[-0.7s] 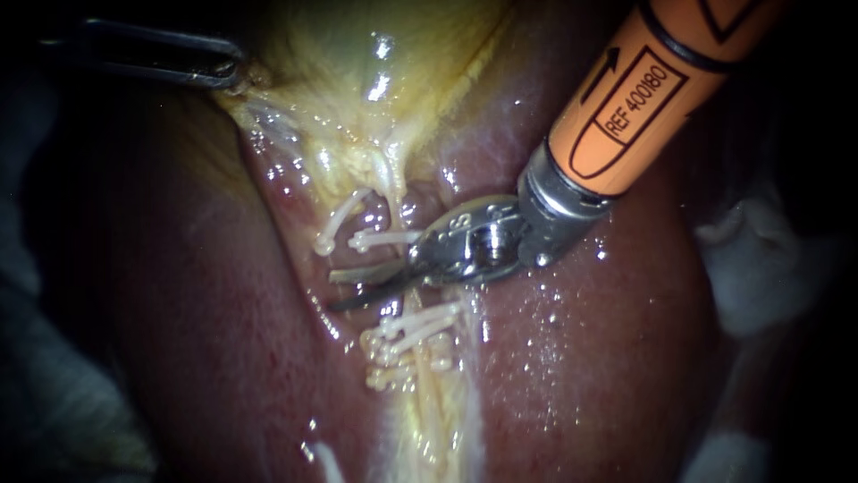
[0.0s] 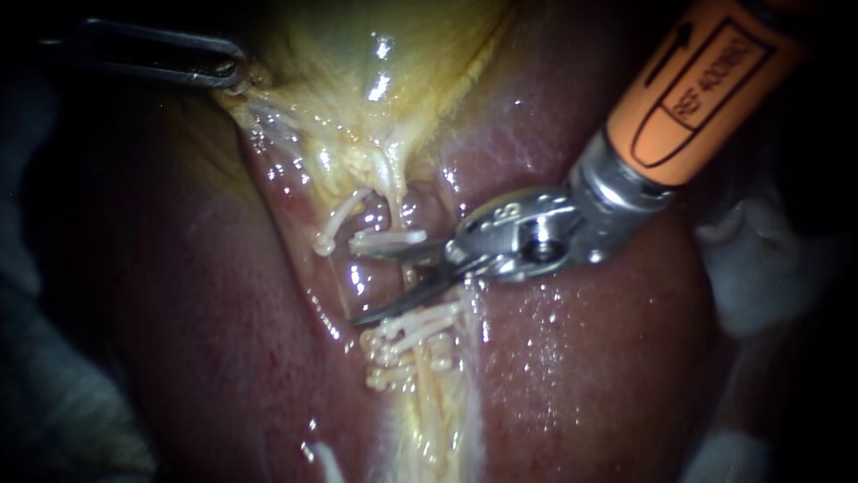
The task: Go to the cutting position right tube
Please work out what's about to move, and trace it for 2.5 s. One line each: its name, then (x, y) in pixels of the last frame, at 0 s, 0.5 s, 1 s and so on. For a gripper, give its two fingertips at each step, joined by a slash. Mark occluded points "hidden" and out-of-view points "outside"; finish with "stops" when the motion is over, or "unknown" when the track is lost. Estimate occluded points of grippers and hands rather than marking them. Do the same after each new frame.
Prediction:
right gripper: (358, 251)/(353, 322) (389, 253)/(383, 319) (421, 255)/(413, 315) (371, 264)/(377, 319) (333, 264)/(340, 319) (309, 275)/(322, 332)

